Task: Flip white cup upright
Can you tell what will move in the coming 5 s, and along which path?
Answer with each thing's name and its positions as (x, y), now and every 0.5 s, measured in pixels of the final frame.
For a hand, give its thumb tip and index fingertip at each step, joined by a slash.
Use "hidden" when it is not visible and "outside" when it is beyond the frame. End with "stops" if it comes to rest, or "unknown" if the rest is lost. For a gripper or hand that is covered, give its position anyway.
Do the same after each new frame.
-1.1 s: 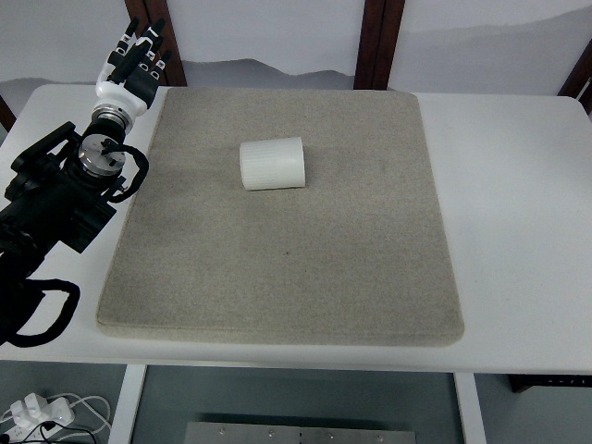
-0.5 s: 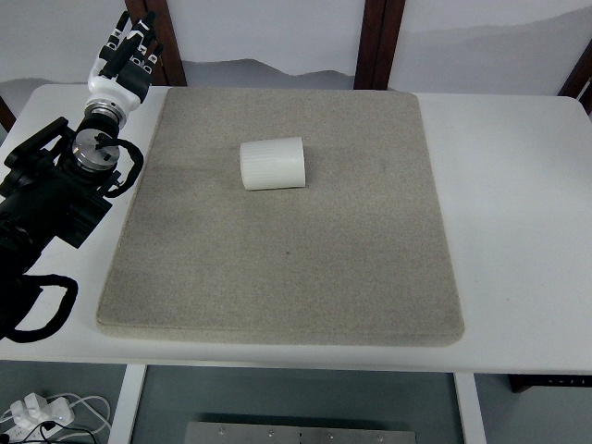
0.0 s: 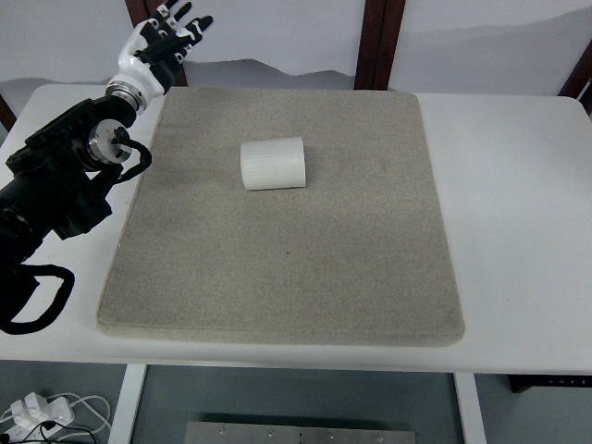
white mug: (273, 164) (273, 164) (273, 164) (273, 164) (272, 163) (270, 162) (270, 162) (269, 163) (269, 163) (285, 134) (277, 114)
black and white robot hand: (211, 19)/(174, 0) (284, 83)/(278, 14) (277, 122)/(288, 56) (271, 160)/(298, 99) (271, 173)/(300, 114) (273, 178)/(300, 123) (277, 181)/(302, 130) (281, 183)/(305, 137) (283, 184)/(307, 141) (299, 149)/(316, 101) (284, 120)/(291, 68)

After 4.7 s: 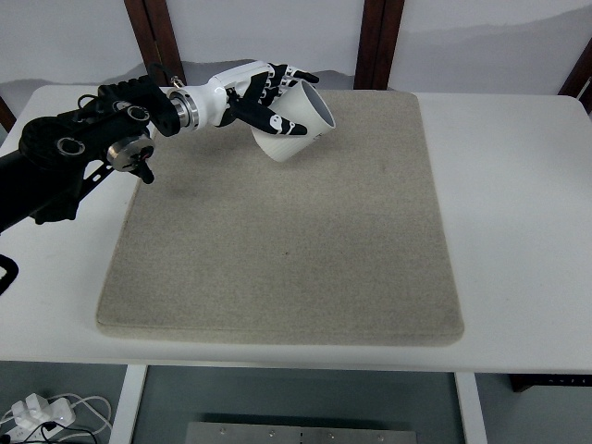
white mug: (292, 120) (265, 109) (265, 114) (265, 120) (268, 129) (273, 137) (273, 141) (267, 150) (261, 159) (255, 164) (255, 164)
black and white robot hand: (305, 130)/(317, 80) (267, 112)/(271, 59) (265, 116)/(267, 64) (263, 121)/(264, 70) (267, 132)/(270, 81) (274, 142)/(278, 89) (276, 145)/(280, 90) (275, 142)/(277, 83) (273, 139)/(274, 77) (264, 115)/(260, 53) (226, 72)/(203, 31)

